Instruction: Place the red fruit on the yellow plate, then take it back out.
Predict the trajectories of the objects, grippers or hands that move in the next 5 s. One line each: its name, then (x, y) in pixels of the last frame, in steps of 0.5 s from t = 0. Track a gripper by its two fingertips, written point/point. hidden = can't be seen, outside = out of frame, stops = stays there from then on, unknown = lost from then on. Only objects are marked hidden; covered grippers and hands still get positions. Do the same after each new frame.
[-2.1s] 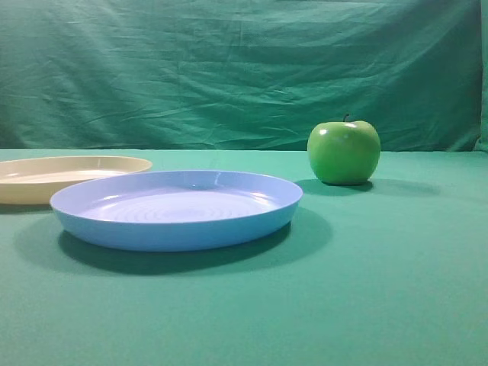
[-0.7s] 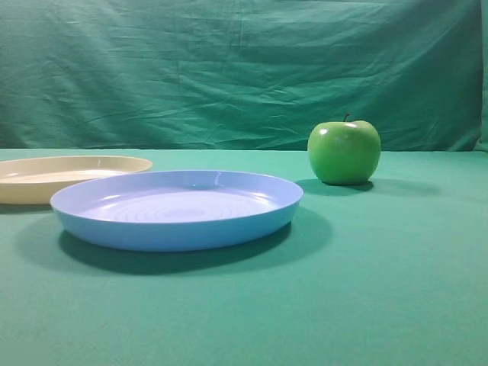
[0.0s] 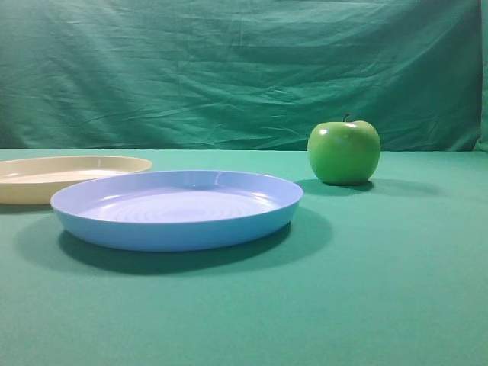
red fruit: hidden hidden hidden hidden hidden hidden hidden hidden hidden (77, 154) (68, 160)
black robot gripper: outside outside outside outside outside outside outside outside outside (48, 163)/(106, 146) (39, 95)/(116, 98)

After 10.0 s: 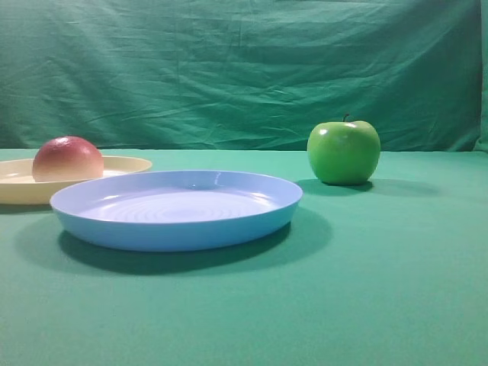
red fruit: (68, 160) (68, 160) (68, 160) (68, 160) (68, 160) (68, 160) (72, 160) (84, 135) (96, 101) hidden hidden
black robot gripper: outside outside outside outside (155, 21)/(233, 0) (58, 80)/(142, 76) (36, 144)/(114, 139) (53, 154)/(115, 140) (75, 117)/(122, 100) outside outside

